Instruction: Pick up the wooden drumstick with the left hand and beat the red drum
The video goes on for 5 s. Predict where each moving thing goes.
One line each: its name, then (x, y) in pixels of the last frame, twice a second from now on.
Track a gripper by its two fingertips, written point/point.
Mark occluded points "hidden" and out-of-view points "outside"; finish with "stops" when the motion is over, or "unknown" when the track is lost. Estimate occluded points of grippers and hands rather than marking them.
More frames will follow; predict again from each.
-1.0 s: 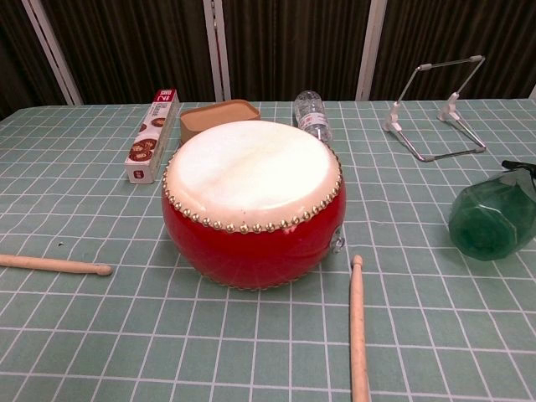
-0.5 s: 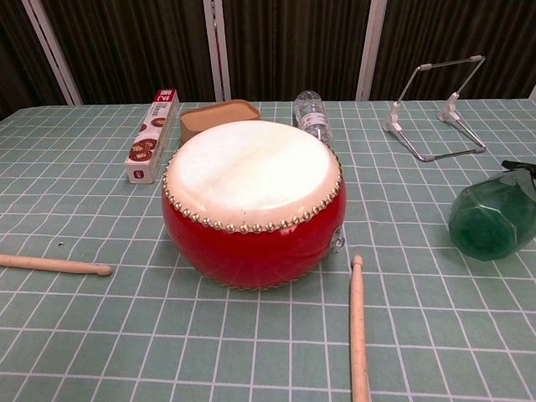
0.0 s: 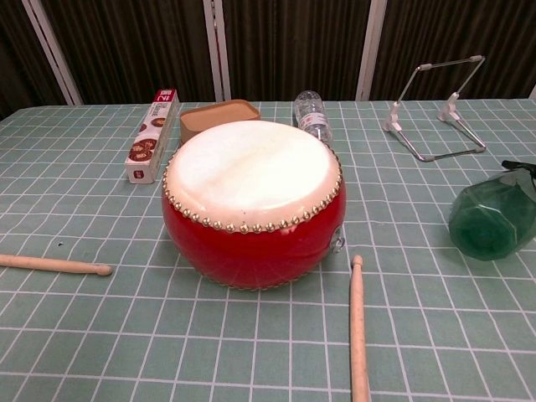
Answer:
wooden drumstick: (52, 265) (52, 265) (52, 265) (52, 265) (52, 265) (52, 268) (53, 265) (65, 216) (79, 122) (127, 69) (141, 139)
left gripper: outside outside outside outside outside outside outside outside outside (84, 82)/(86, 64) (89, 157)/(93, 140)

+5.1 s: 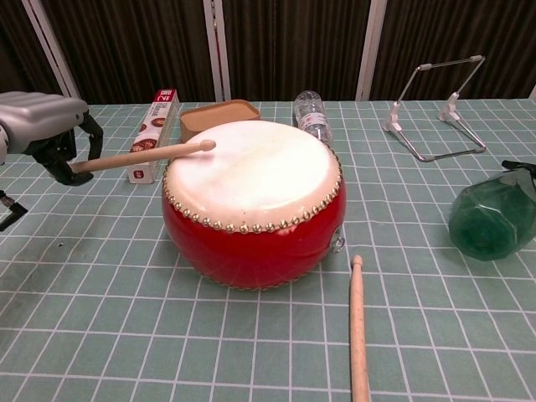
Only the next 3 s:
wooden drumstick: (141, 157) (191, 25) (161, 142) (168, 113) (112, 131) (47, 191) (48, 250)
left gripper: (90, 176)/(95, 159) (122, 52)/(124, 28) (114, 100)/(115, 86) (114, 125)/(116, 106) (51, 138)/(54, 119) outside outside

